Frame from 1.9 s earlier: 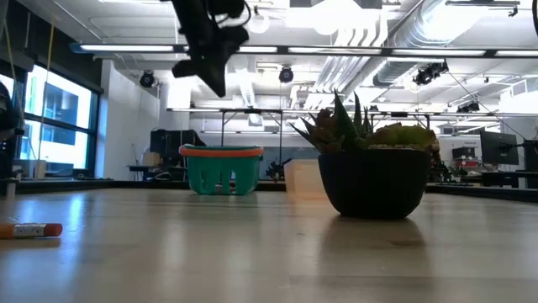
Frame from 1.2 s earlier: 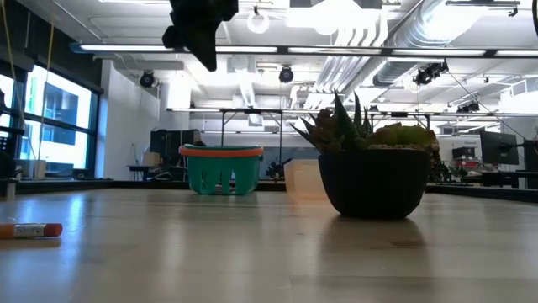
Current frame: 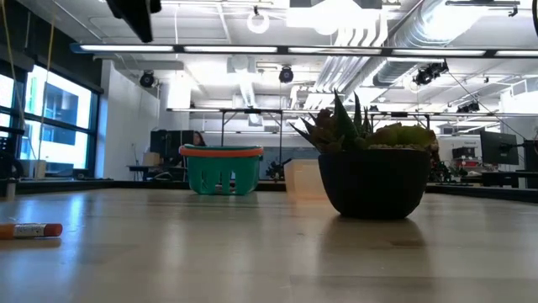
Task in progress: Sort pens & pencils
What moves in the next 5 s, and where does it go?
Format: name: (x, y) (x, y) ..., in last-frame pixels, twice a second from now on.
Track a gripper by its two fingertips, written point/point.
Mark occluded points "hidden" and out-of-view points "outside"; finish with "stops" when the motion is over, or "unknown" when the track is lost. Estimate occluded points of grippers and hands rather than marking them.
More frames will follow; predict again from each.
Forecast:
robot's left gripper: (152, 45)/(152, 45) (88, 24)/(88, 24) outside outside outside outside outside outside outside outside outside

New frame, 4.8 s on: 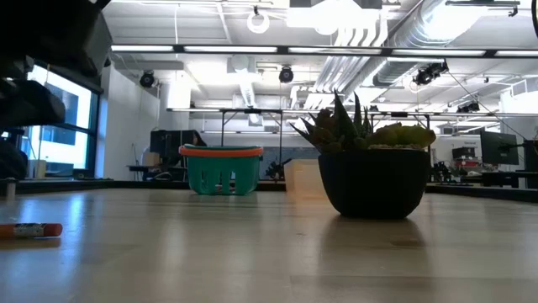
orange pencil with eraser: (25, 231) (27, 229) (29, 226) (44, 224) (60, 223) hidden hidden hidden hidden hidden hidden
robot's left gripper: outside outside outside outside (26, 185)/(26, 185) (68, 137)/(68, 137) (76, 139)/(74, 137) (75, 140)/(71, 137) (75, 140)/(70, 137) (27, 123)/(16, 115) outside

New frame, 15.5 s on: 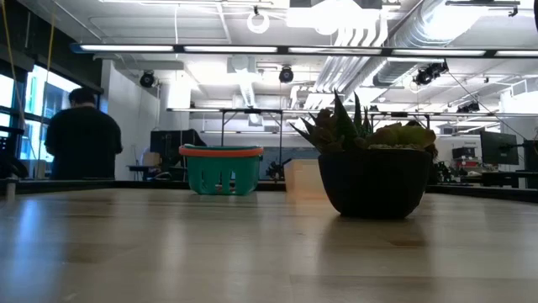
orange pencil with eraser: hidden hidden hidden hidden hidden (27, 107) (72, 99) (129, 89) (180, 77) (205, 56) (230, 35)
robot's left gripper: outside outside outside outside outside outside outside (72, 124)/(71, 124) (170, 88)/(170, 87) (198, 59)/(198, 59) (222, 49)/(222, 49)

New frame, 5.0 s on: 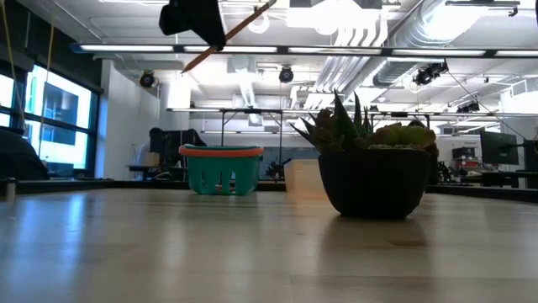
orange pencil with eraser: (230, 35) (233, 54) (237, 73) (234, 95) (231, 123) (226, 144) (219, 161) (214, 177) (214, 184) stops
robot's left gripper: (222, 49)/(222, 49) (238, 61)/(238, 61) (240, 78)/(240, 77) (230, 98)/(230, 98) (228, 127)/(228, 127) (225, 147)/(225, 147) (216, 158)/(216, 158) (208, 158)/(208, 158) (206, 159)/(212, 157) (216, 144)/(222, 142) (246, 110)/(251, 107)
robot's right gripper: outside outside outside outside/(508, 12) outside/(484, 18) stops

